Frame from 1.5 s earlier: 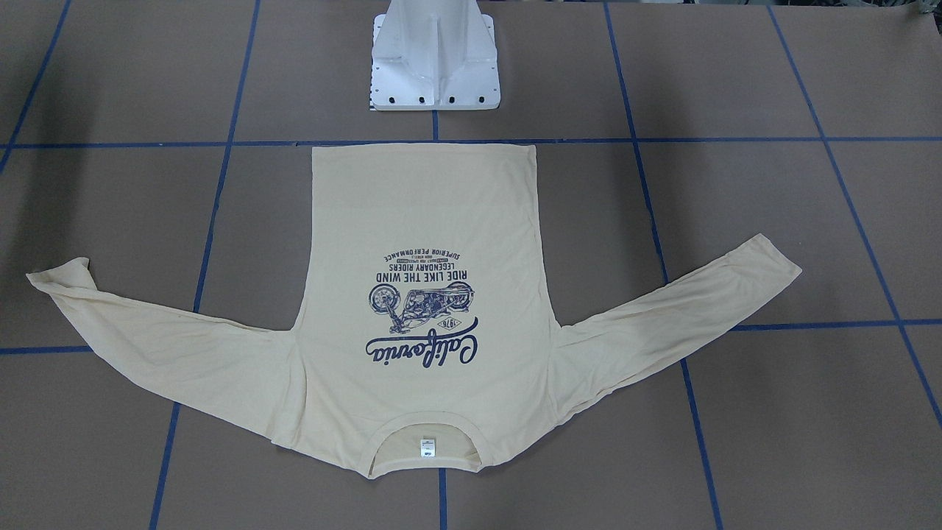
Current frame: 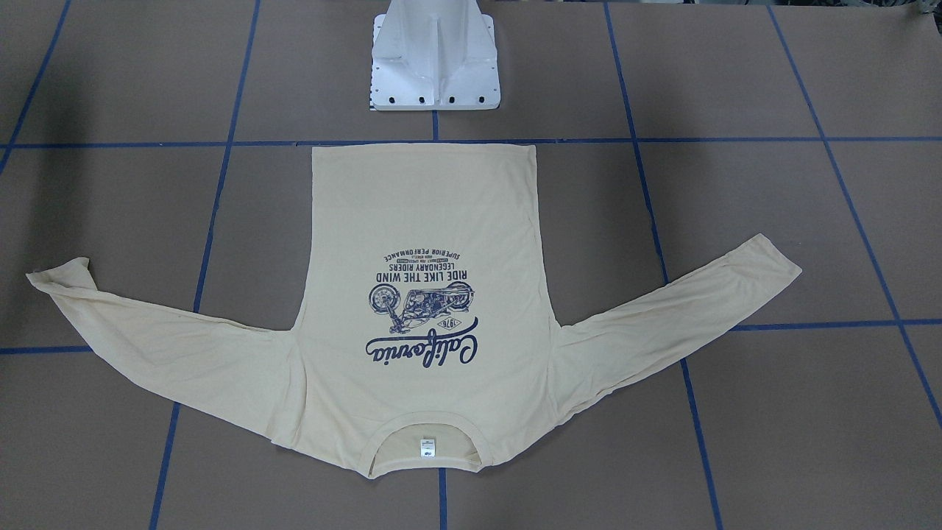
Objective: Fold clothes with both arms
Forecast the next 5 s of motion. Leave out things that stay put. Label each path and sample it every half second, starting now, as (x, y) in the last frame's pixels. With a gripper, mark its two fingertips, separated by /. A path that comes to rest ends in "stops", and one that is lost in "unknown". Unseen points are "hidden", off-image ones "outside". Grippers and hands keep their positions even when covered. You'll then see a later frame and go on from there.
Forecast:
robot's right gripper: outside outside outside outside (25, 242)/outside (43, 275)/outside (54, 280)/(7, 294) (50, 279)/(16, 289) (44, 277)/(26, 282) (38, 288)/(38, 288) (10, 286)/(8, 287)

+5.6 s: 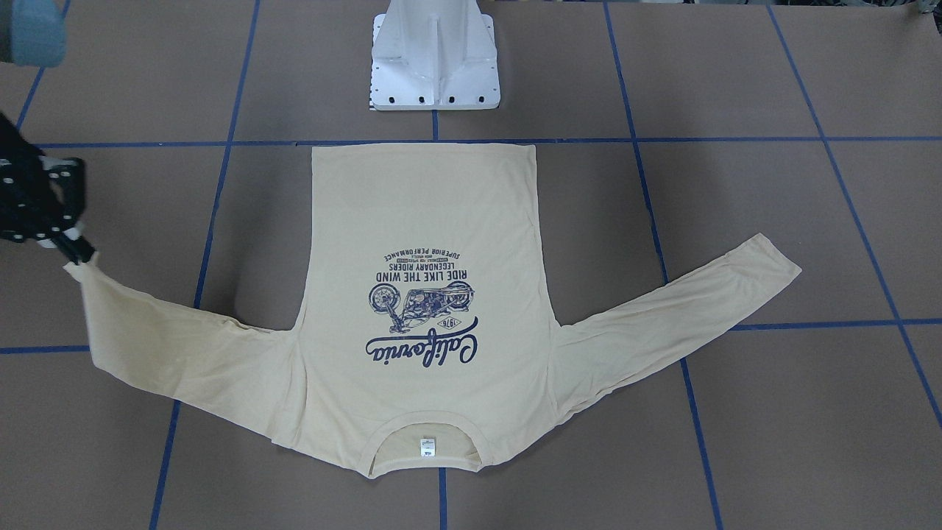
cream long-sleeved printed shirt: (424, 317) (439, 316) (454, 315) (465, 315) stops
robot's left gripper: outside outside outside outside outside outside/(921, 190) (901, 254)/(838, 229) (849, 278)/(794, 259) (830, 282)/(779, 268) (823, 277)/(781, 265) (819, 277)/(786, 268)
robot's right gripper: (129, 263)/(127, 263) (375, 301)/(374, 301) (507, 320)/(506, 320) (564, 321)/(543, 320) (583, 305)/(519, 297) (461, 325)/(392, 320) (225, 278)/(150, 290) (46, 227)/outside outside stops

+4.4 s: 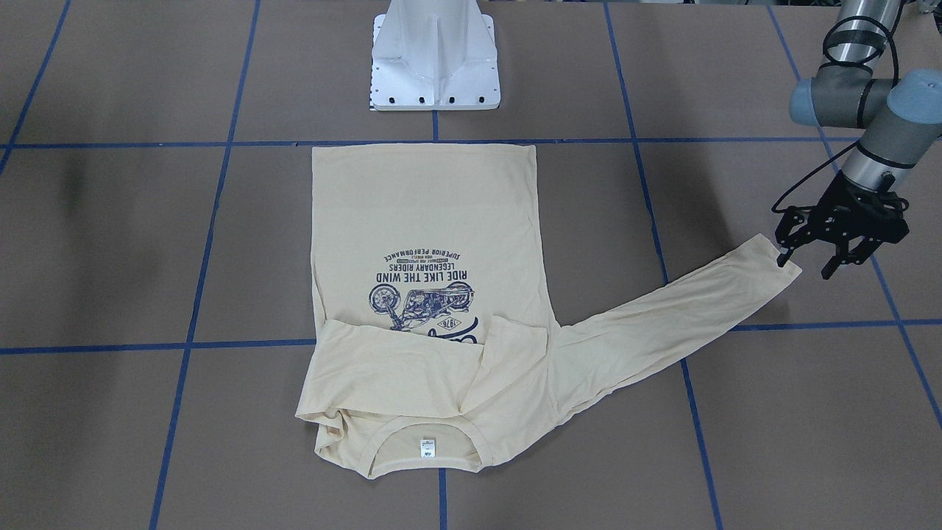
cream long-sleeved printed shirt: (465, 315) (465, 315) (465, 315) (465, 315) (465, 315) (465, 315) (460, 315) (453, 315) (447, 315) (440, 314) (438, 314)
robot's left gripper: (823, 277)/(779, 265) (820, 277)/(787, 268) (812, 275)/(780, 266) (804, 274)/(774, 265) (804, 274)/(776, 266) (788, 271)/(787, 271) (773, 253)/(772, 253) (713, 236)/(712, 236) (594, 236)/(593, 236) (422, 288)/(420, 288) (357, 317)/(356, 318)

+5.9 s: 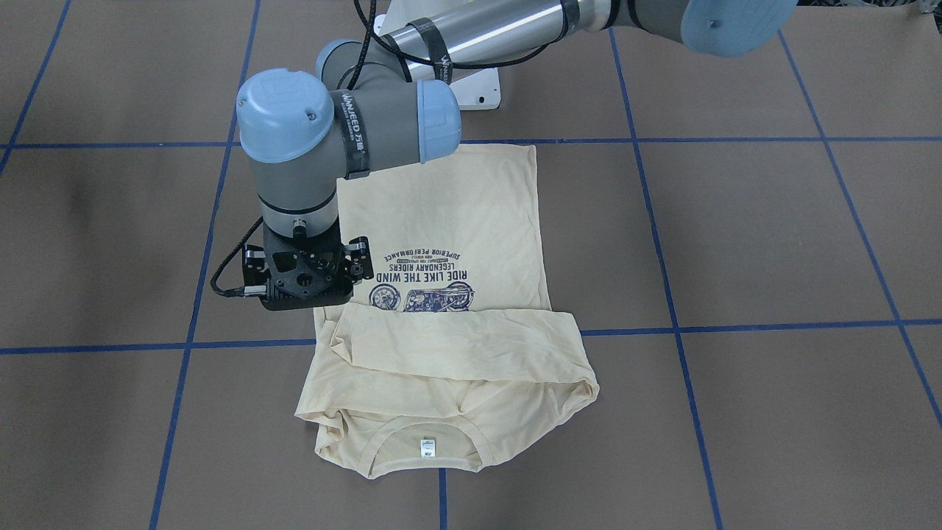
robot's left gripper: (350, 292)/(285, 298) (442, 263)/(383, 255) (548, 192)/(495, 179) (563, 153)/(515, 146) (552, 146)/(512, 143) (545, 153)/(513, 151) (540, 152)/(516, 151) (541, 154)/(518, 153) stops
robot's right gripper: outside (107, 190)/(40, 201) (245, 155)/(188, 161) (293, 134)/(241, 139) (301, 130)/(250, 135) stops

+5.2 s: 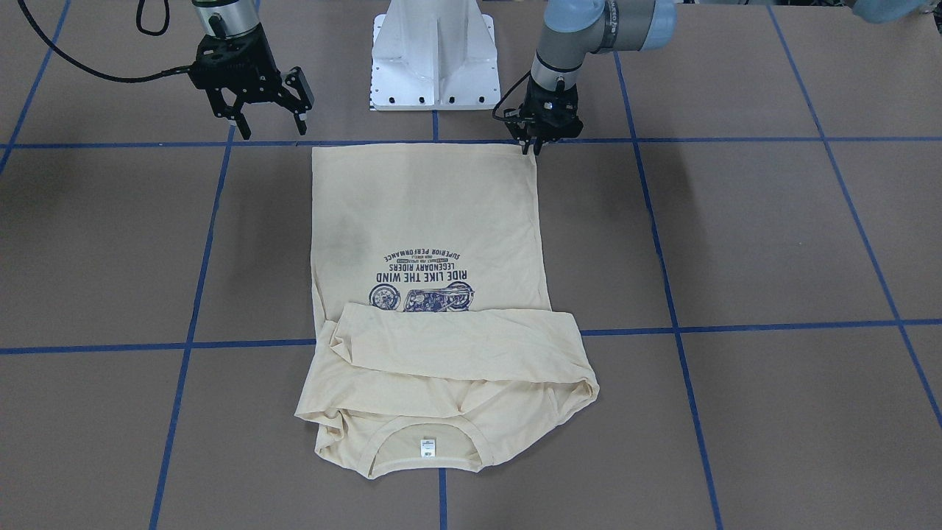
robot's right gripper: (302, 134)/(251, 138) (302, 134)/(251, 139) (302, 134)/(251, 139) (304, 136)/(253, 140) (331, 158)/(282, 160) (334, 153)/(307, 154) (327, 156)/(309, 156) (326, 157)/(308, 157) (326, 156)/(309, 157) (325, 157)/(311, 158) (318, 156)/(318, 156)

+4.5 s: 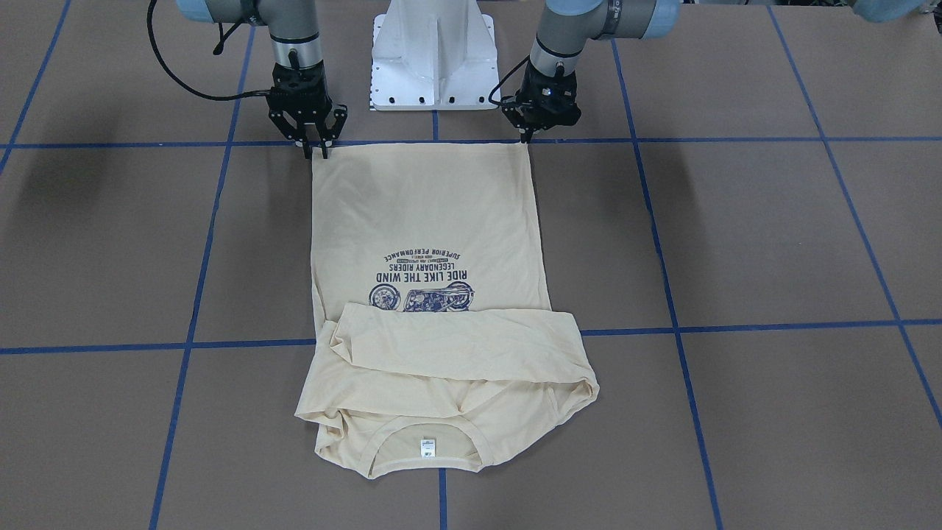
cream long-sleeved printed shirt: (437, 314) (437, 314) (438, 266) (438, 214) (441, 204) (446, 236) (449, 252) (450, 261) stops
robot's left gripper: (525, 140)/(525, 140) (525, 140)/(524, 140) (520, 105)/(520, 105) (527, 17)/(526, 16) (524, 46)/(523, 45) (542, 132)/(541, 132) (570, 169)/(569, 169) (571, 241)/(571, 241) (577, 280)/(577, 281) (598, 271)/(562, 268) (604, 238)/(553, 231)
robot's right gripper: (325, 157)/(311, 158) (318, 156)/(318, 156) (322, 123)/(322, 123) (316, 36)/(316, 36) (336, 73)/(335, 73) (337, 165)/(336, 165) (320, 218)/(319, 218) (330, 263)/(330, 263) (333, 306)/(324, 305) (333, 307)/(284, 304) (315, 297)/(255, 297)

